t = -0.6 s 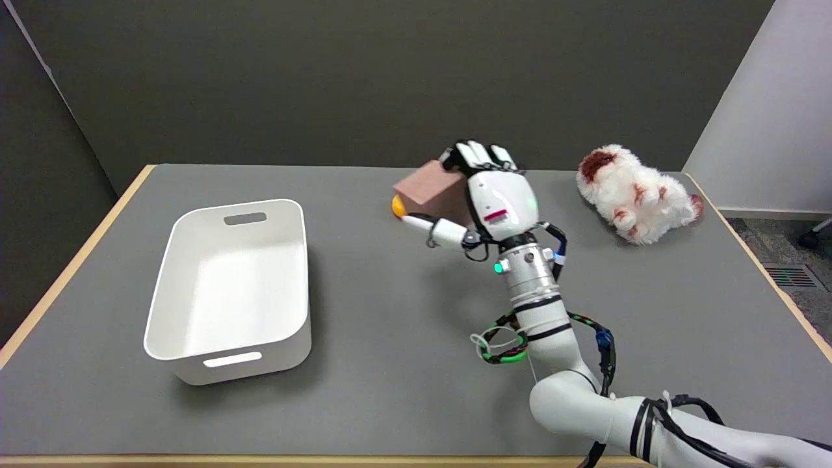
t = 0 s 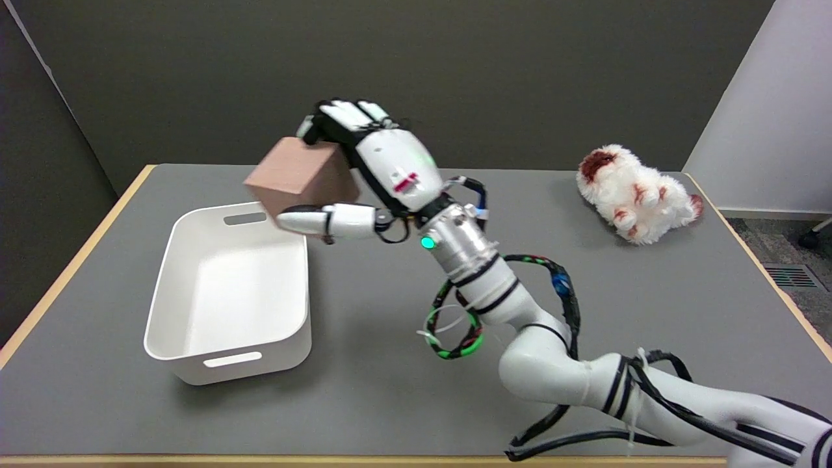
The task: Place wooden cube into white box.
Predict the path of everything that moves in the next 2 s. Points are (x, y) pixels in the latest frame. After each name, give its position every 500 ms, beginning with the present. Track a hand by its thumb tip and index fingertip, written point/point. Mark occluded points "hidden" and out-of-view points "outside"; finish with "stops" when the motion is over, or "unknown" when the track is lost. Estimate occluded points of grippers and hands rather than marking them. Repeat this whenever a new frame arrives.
brown wooden cube: (302, 182) (270, 229) (267, 258) (275, 281) (274, 307)
five-fingered robot hand: (279, 220)/(303, 135) (251, 252)/(270, 184) (246, 271)/(261, 213) (249, 263)/(257, 195) (243, 247)/(251, 168)

